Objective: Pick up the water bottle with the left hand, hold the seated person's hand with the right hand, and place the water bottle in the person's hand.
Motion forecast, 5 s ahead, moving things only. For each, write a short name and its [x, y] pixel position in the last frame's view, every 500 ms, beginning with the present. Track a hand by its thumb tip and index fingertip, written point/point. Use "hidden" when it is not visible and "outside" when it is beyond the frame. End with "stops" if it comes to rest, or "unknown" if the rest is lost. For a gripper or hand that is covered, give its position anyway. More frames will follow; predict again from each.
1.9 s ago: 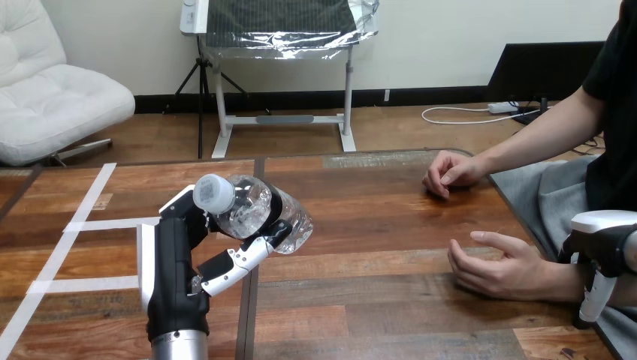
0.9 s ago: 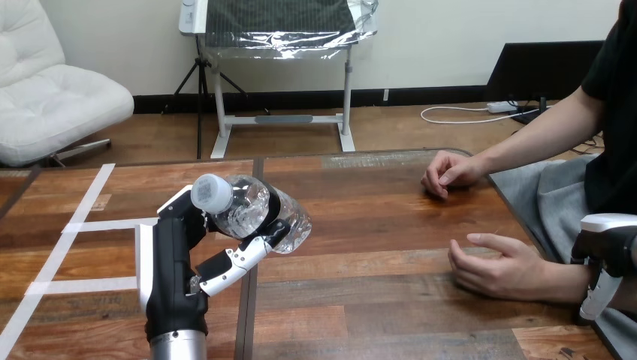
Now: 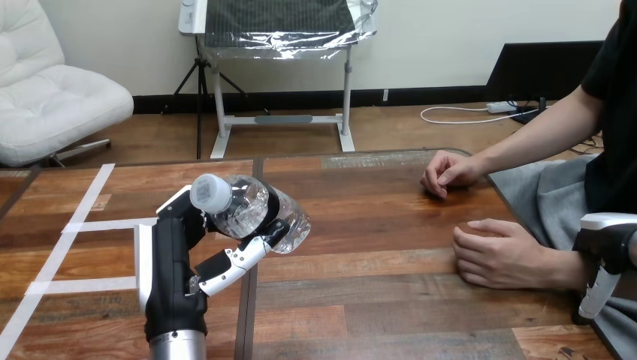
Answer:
clear plastic water bottle: [253, 212] [252, 212] [251, 212] [251, 212] [251, 212] [252, 212] [256, 213] [259, 208] [278, 200] [315, 187] [359, 170]
left robot hand: [287, 227]/[240, 185] [286, 226]/[239, 185] [285, 226]/[238, 185] [285, 226]/[238, 185] [285, 226]/[238, 185] [286, 226]/[239, 185] [289, 228]/[243, 186] [293, 223]/[246, 180] [310, 215]/[266, 170] [346, 205]/[305, 154] [388, 190]/[349, 133]
right robot hand: [579, 319]/[572, 261] [578, 319]/[569, 259] [574, 313]/[562, 254] [555, 301]/[547, 248] [546, 298]/[539, 244] [540, 293]/[534, 238] [535, 283]/[529, 230] [532, 272]/[524, 219] [529, 266]/[521, 210] [529, 263]/[520, 206] [521, 257]/[512, 197]
human hand (nearer to camera) on the right: [468, 224]/[455, 228] [469, 220]/[456, 225] [468, 216]/[457, 219] [463, 217]/[453, 217] [464, 210]/[453, 211] [464, 203]/[454, 203] [466, 193]/[455, 193] [468, 178]/[457, 179] [465, 167]/[454, 170] [458, 170]/[448, 172] [446, 180]/[424, 212]

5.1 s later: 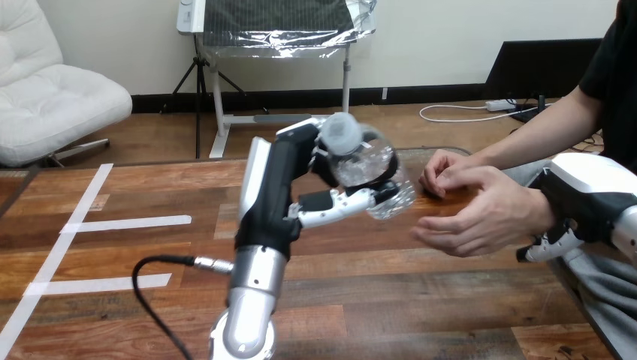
clear plastic water bottle: [368, 166] [400, 154] [419, 144] [414, 138] [412, 137] [414, 138] [419, 138] [424, 139] [429, 140] [429, 144] [431, 148]
left robot hand: [397, 187]/[358, 128] [429, 176]/[390, 114] [447, 168]/[408, 104] [443, 163]/[404, 101] [442, 162]/[402, 102] [445, 164]/[405, 103] [448, 168]/[408, 103] [451, 172]/[411, 103] [458, 177]/[413, 100] [477, 180]/[414, 82] [478, 172]/[406, 72]
right robot hand: [519, 256]/[510, 195] [506, 250]/[496, 185] [495, 244]/[486, 176] [493, 239]/[483, 168] [491, 236]/[481, 162] [490, 236]/[480, 162] [490, 238]/[478, 158] [490, 241]/[476, 151] [490, 243]/[474, 146] [489, 245]/[470, 144] [491, 251]/[472, 147]
human hand (nearer to camera) on the right: [443, 183]/[418, 222] [439, 165]/[410, 223] [447, 143]/[399, 205] [441, 129]/[392, 190] [438, 127]/[398, 186] [441, 127]/[400, 188] [444, 129]/[403, 191] [447, 131]/[407, 194] [450, 135]/[410, 197] [451, 143]/[408, 200] [453, 149]/[412, 205]

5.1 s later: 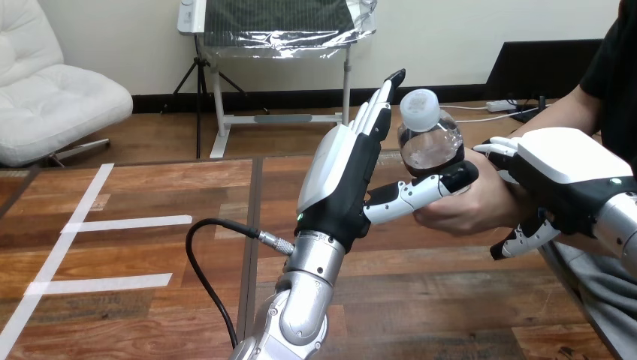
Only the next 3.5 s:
left robot hand: [477, 170]/[404, 71] [475, 169]/[402, 70] [461, 171]/[389, 71] [430, 182]/[358, 75] [353, 202]/[311, 116] [297, 201]/[274, 121] [285, 204]/[268, 113] [280, 205]/[264, 115]
right robot hand: [492, 253]/[473, 148] [491, 252]/[473, 148] [478, 241]/[467, 139] [442, 214]/[450, 112] [440, 171]/[457, 95] [443, 162]/[444, 88] [434, 168]/[431, 93] [425, 178]/[424, 101]
human hand (nearer to camera) on the right: [454, 150]/[413, 206] [454, 150]/[413, 206] [455, 151]/[413, 205] [460, 152]/[414, 202] [461, 154]/[412, 196] [454, 154]/[407, 195] [453, 158]/[406, 194] [466, 163]/[423, 194]

